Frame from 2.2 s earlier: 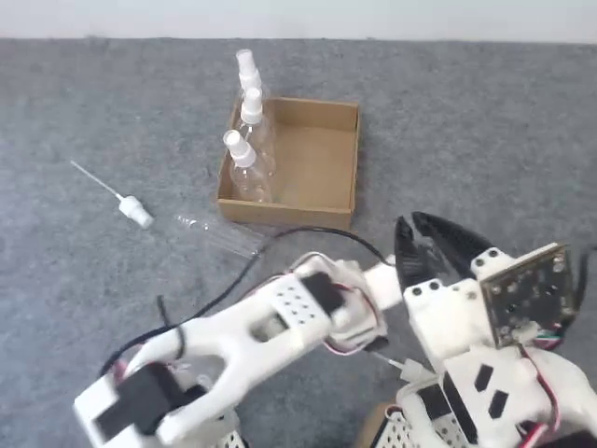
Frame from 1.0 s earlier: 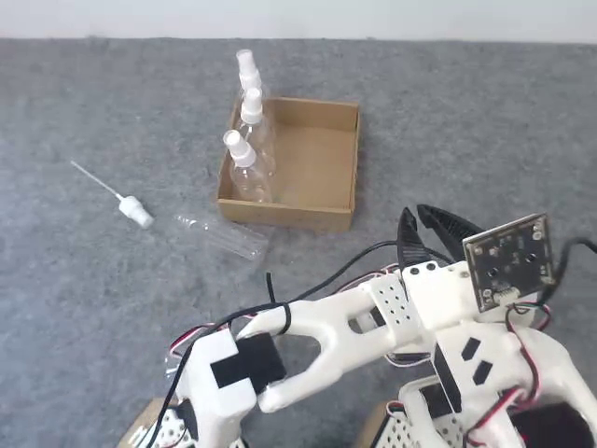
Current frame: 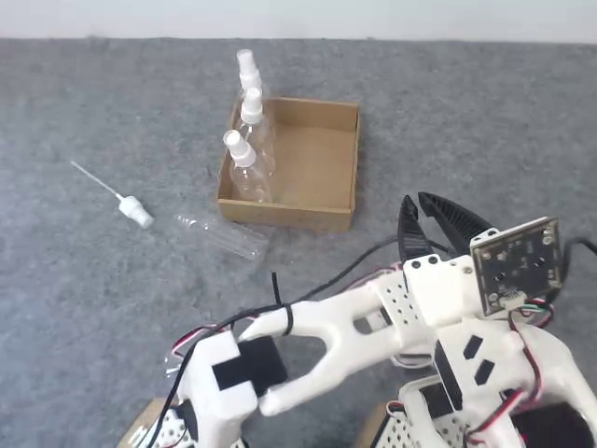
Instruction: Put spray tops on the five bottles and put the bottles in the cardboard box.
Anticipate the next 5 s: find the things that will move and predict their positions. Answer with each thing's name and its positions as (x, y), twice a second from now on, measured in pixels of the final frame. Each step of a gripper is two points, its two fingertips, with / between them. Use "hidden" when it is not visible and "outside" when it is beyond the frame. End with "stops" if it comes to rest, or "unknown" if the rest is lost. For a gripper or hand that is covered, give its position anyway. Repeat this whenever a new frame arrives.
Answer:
white spray top: hidden hidden hidden (366, 346) (362, 351) hidden hidden hidden (88, 207) (49, 220) (44, 222)
left gripper: (418, 334)/(409, 353) (419, 337)/(412, 354) (409, 334)/(405, 351) (393, 334)/(394, 352) (368, 324)/(371, 340) (315, 288)/(325, 300) (262, 237)/(279, 245) (168, 204)/(191, 204) (77, 202)/(104, 193) (38, 217)/(63, 202) (31, 219)/(56, 203)
right gripper: (407, 195)/(418, 193) (409, 194)/(420, 192) (409, 194)/(421, 191) (409, 194)/(421, 191) (410, 193)/(422, 191) (412, 191)/(424, 189) (411, 189)/(423, 188) (345, 219)/(358, 212) (272, 252)/(285, 238) (231, 251)/(245, 233) (211, 247)/(228, 223)

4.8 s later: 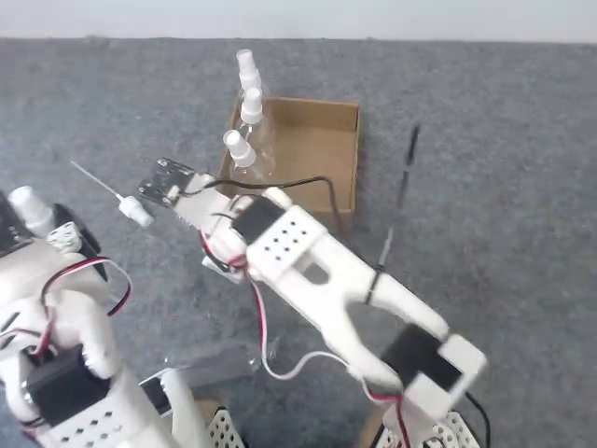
right gripper: (215, 247)/(229, 225) (208, 248)/(228, 220) (213, 251)/(233, 221) (221, 258)/(240, 225) (223, 260)/(242, 225) (220, 259)/(238, 224) (218, 256)/(235, 226) stops

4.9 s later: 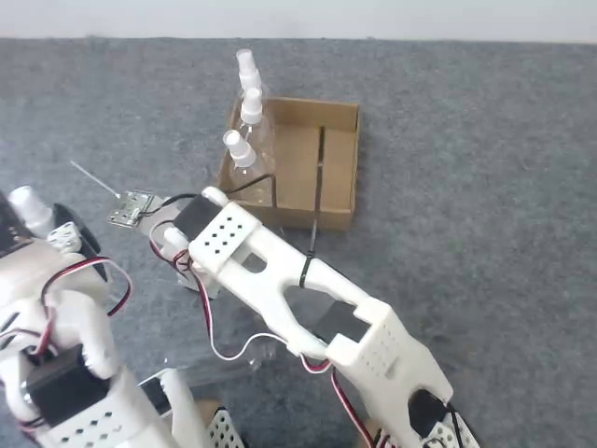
white spray top: (44, 222) (44, 222) (44, 222) (44, 222) (83, 201) (104, 178) (116, 163) (136, 155) (154, 166) (168, 187) (192, 191)
clear plastic bottle: hidden hidden hidden hidden (297, 257) (293, 247) (286, 244) (274, 257) (270, 265) stops
left gripper: (31, 219)/(56, 203) (31, 219)/(56, 203) (31, 219)/(56, 203) (31, 219)/(56, 203) (65, 203)/(98, 184) (81, 173)/(121, 158) (89, 155)/(135, 140) (110, 146)/(155, 131) (126, 157)/(171, 144) (137, 177)/(182, 165) (165, 181)/(207, 172)
right gripper: (216, 251)/(232, 226) (222, 257)/(242, 231) (238, 247)/(260, 220) (271, 259)/(297, 230) (262, 252)/(290, 221) (257, 242)/(286, 211) (247, 241)/(278, 210) (236, 257)/(263, 223) (231, 267)/(256, 231) stops

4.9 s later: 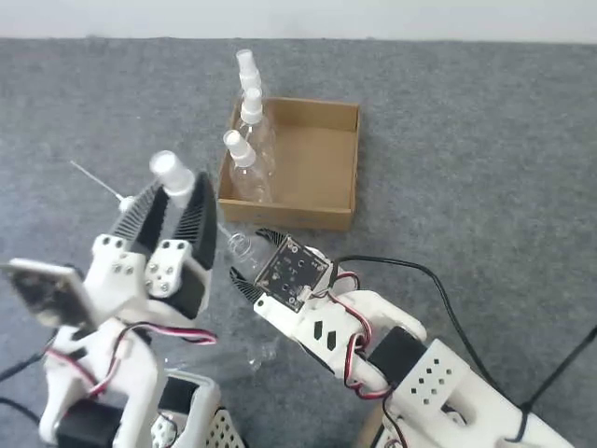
white spray top: (188, 189) (207, 196) (225, 202) (244, 208) (263, 216) (271, 224) (266, 217) (267, 217) (269, 218) (279, 220) (290, 226)
clear plastic bottle: (270, 265) (275, 264) (280, 262) (287, 257) (293, 248) (295, 247) (294, 246) (294, 246) (295, 246) (298, 245) (298, 239)
left gripper: (160, 180)/(203, 171) (182, 182)/(224, 178) (203, 184)/(244, 186) (225, 188)/(265, 195) (246, 192)/(286, 206) (248, 190)/(294, 207) (221, 180)/(270, 191) (192, 176)/(241, 182) (166, 169)/(215, 169) (186, 162)/(231, 161) (229, 169)/(274, 178)
right gripper: (230, 268)/(256, 232) (233, 265)/(261, 227) (236, 262)/(266, 221) (241, 254)/(273, 212) (248, 239)/(280, 203) (249, 237)/(279, 202) (250, 235)/(280, 202) (251, 234)/(281, 201) (252, 233)/(283, 200) (255, 233)/(288, 198) (257, 234)/(292, 198)

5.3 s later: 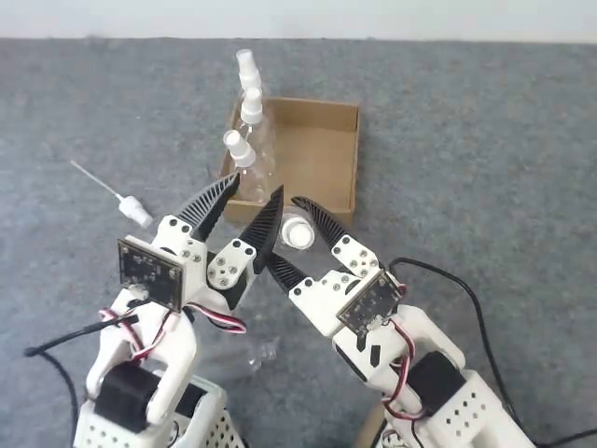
white spray top: (297, 232) (291, 234) (294, 231) (302, 201) (305, 153) (295, 105) (303, 84) (308, 83) (321, 87) (323, 88) (322, 94)
clear plastic bottle: (295, 231) (289, 230) (292, 230) (312, 215) (315, 170) (303, 132) (306, 114) (311, 113) (323, 115) (325, 117) (325, 123)
left gripper: (239, 173)/(283, 185) (202, 166)/(249, 175) (161, 176)/(203, 172) (144, 184)/(182, 173) (145, 187)/(183, 175) stops
right gripper: (257, 234)/(291, 199) (257, 233)/(289, 200) (262, 231)/(294, 199) (277, 204)/(310, 175) (284, 163)/(320, 136) (277, 125)/(315, 105) (281, 102)/(321, 91) (289, 98)/(327, 90) (301, 95)/(340, 90) (305, 96)/(342, 91) (306, 105)/(344, 99)

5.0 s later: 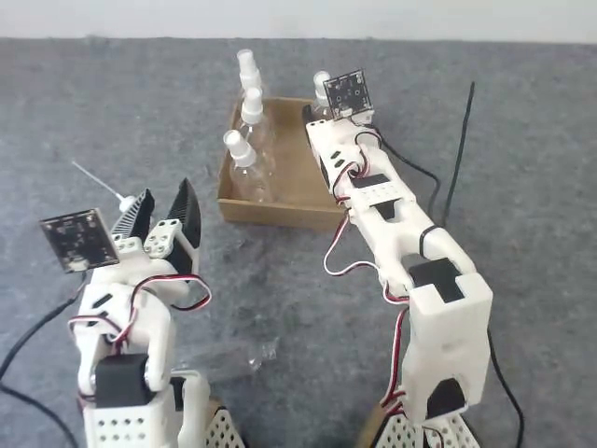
white spray top: (322, 94) (328, 93) (334, 92) stops
clear plastic bottle: (325, 123) (331, 125) (336, 127) stops
left gripper: (148, 189)/(186, 177) (148, 189)/(186, 177) (148, 186)/(185, 175) (149, 183)/(187, 173) (149, 183)/(187, 173) (149, 183)/(187, 173) (136, 185)/(173, 173) (126, 181)/(163, 169) (82, 207)/(116, 188) (47, 224)/(78, 200) (11, 240)/(41, 211)
right gripper: (306, 105)/(344, 99) (310, 104)/(354, 100) (313, 107)/(362, 103) (316, 108)/(365, 105) (319, 109)/(369, 106) (326, 115)/(372, 110) (334, 147)/(375, 139) (340, 177)/(377, 166) (291, 254)/(317, 229) (254, 325)/(267, 290) (241, 356)/(248, 318)

